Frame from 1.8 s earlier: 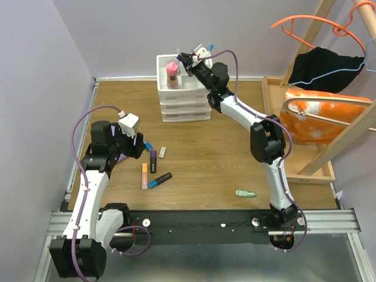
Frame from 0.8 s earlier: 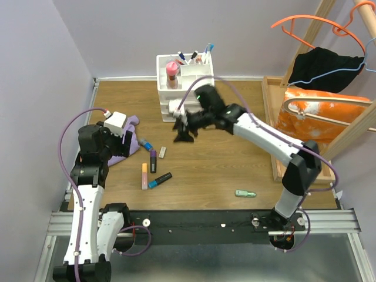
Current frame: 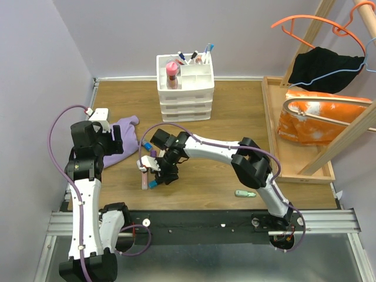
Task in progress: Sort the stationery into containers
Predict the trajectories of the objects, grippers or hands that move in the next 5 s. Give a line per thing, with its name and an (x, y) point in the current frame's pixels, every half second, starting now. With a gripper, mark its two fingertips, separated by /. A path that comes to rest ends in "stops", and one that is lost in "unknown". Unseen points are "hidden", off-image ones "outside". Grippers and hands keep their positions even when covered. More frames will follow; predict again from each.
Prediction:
blue-capped black highlighter: (160, 180) (159, 179) (176, 125) hidden hidden hidden (194, 74) stops
robot's left gripper: (104, 141)/(122, 141) (105, 141)/(122, 141) (111, 135)/(127, 136) (113, 130)/(129, 131) (113, 131)/(129, 132) (113, 131)/(129, 132) (114, 132)/(130, 133) (110, 141)/(127, 139) (97, 138)/(115, 134) (86, 144)/(104, 135) (86, 144)/(104, 135)
robot's right gripper: (166, 184)/(162, 175) (160, 178)/(160, 178) (178, 126)/(178, 126) (203, 83)/(203, 83) (204, 69)/(204, 69) (200, 71)/(201, 61) (203, 69)/(205, 59) (176, 118)/(180, 106) (162, 154)/(167, 151) (154, 158)/(160, 156) (148, 160)/(156, 158)

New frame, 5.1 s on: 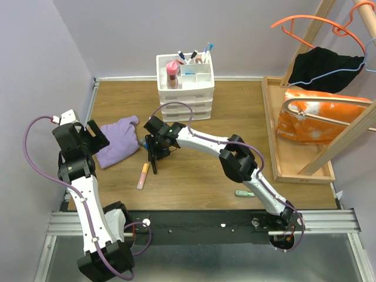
purple-capped black highlighter: (153, 162) (156, 162) (160, 160) (167, 154) hidden hidden hidden hidden hidden hidden hidden
robot's left gripper: (86, 145)/(104, 135) (87, 145)/(104, 135) (90, 141)/(106, 131) (93, 139)/(109, 130) (99, 136)/(114, 130) (100, 136)/(116, 130) (102, 139)/(117, 133) stops
robot's right gripper: (150, 160)/(158, 159) (152, 160)/(157, 158) (159, 159)/(162, 156) (165, 160)/(167, 157) (171, 111)/(171, 106) (193, 75)/(192, 70) (193, 74)/(192, 70) (192, 70)/(192, 65) (190, 66)/(189, 62) (189, 70)/(189, 66) (189, 74)/(189, 64)

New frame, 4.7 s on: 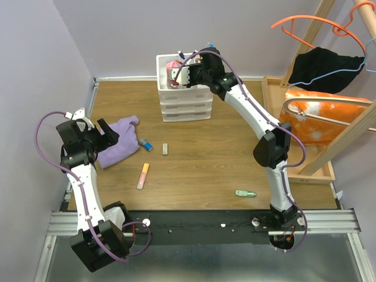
robot's left gripper: (103, 141)/(118, 134) (103, 141)/(118, 134) (105, 142)/(120, 137) (136, 148)/(148, 152) (141, 159)/(150, 161) (144, 165)/(152, 168) (143, 170)/(149, 173) (156, 152)/(159, 154) (192, 93)/(194, 98) (191, 63)/(193, 67) (197, 60)/(199, 64)
robot's right gripper: (188, 73)/(188, 68) (189, 73)/(189, 64) (193, 87)/(196, 74) (195, 120)/(202, 110) (208, 92)/(220, 81) (205, 88)/(218, 77) (207, 84)/(219, 73) (210, 80)/(223, 69) (238, 80)/(254, 72) (249, 79)/(266, 73) (253, 77)/(270, 72)

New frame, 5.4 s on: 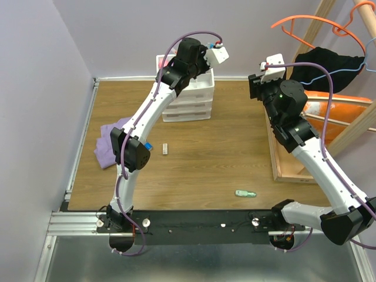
orange and pink highlighter: hidden hidden hidden (193, 130) (195, 140) (196, 139) (195, 139) (194, 130) (196, 93) hidden hidden
robot's left gripper: (198, 61)/(200, 64) (196, 60)/(202, 69) (196, 57)/(203, 68) (192, 50)/(202, 62) (139, 110)/(153, 116) (115, 123)/(131, 125) (111, 128)/(128, 129) (109, 130)/(125, 129) (114, 127)/(130, 127) (113, 133)/(129, 133) (113, 135)/(128, 135)
robot's right gripper: (254, 77)/(271, 72) (253, 77)/(270, 72) (253, 77)/(269, 72) (255, 77)/(272, 72) (220, 133)/(229, 125) (201, 143)/(206, 136) (193, 145)/(199, 139) (197, 143)/(197, 143) (199, 85)/(199, 85) (195, 67)/(195, 67) (196, 69)/(196, 69)

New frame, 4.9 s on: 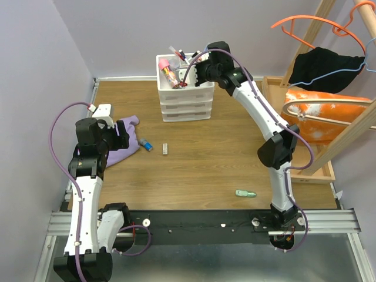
robot's left gripper: (113, 135)/(128, 135) (111, 135)/(127, 134) (110, 134)/(130, 133) (110, 137)/(130, 135) (110, 139)/(130, 137) (110, 141)/(129, 138) (109, 141)/(129, 139) stops
robot's right gripper: (196, 67)/(196, 67) (197, 70)/(196, 65) (200, 72)/(200, 63) (172, 55)/(180, 42) (165, 70)/(173, 62) (163, 73)/(171, 65) (163, 73)/(168, 67) (167, 75)/(172, 70) (168, 71)/(173, 66) (165, 78)/(170, 72) (168, 77)/(174, 72)

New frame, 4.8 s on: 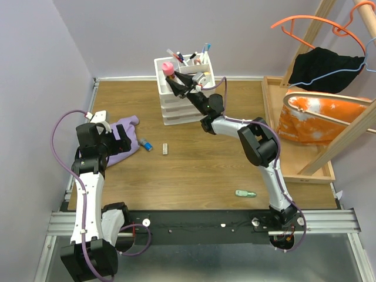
green correction tape: (246, 193) (246, 193) (246, 193) (246, 193) (246, 193) hidden hidden hidden (212, 117) (207, 71) (200, 73)
robot's left gripper: (111, 143)/(130, 140) (111, 143)/(129, 140) (111, 143)/(129, 140) (109, 141)/(128, 139) (115, 137)/(134, 138) (116, 137)/(135, 138) (116, 136)/(135, 137) (116, 136)/(135, 136) (113, 132)/(131, 132) stops
robot's right gripper: (167, 78)/(173, 72) (167, 78)/(177, 69) (170, 79)/(185, 68) (187, 111)/(200, 95) (234, 187)/(231, 173) (248, 202)/(245, 191) (246, 197)/(244, 187) (241, 188)/(241, 184) (211, 119)/(212, 114) (206, 74)/(209, 70) (199, 79)/(201, 76)

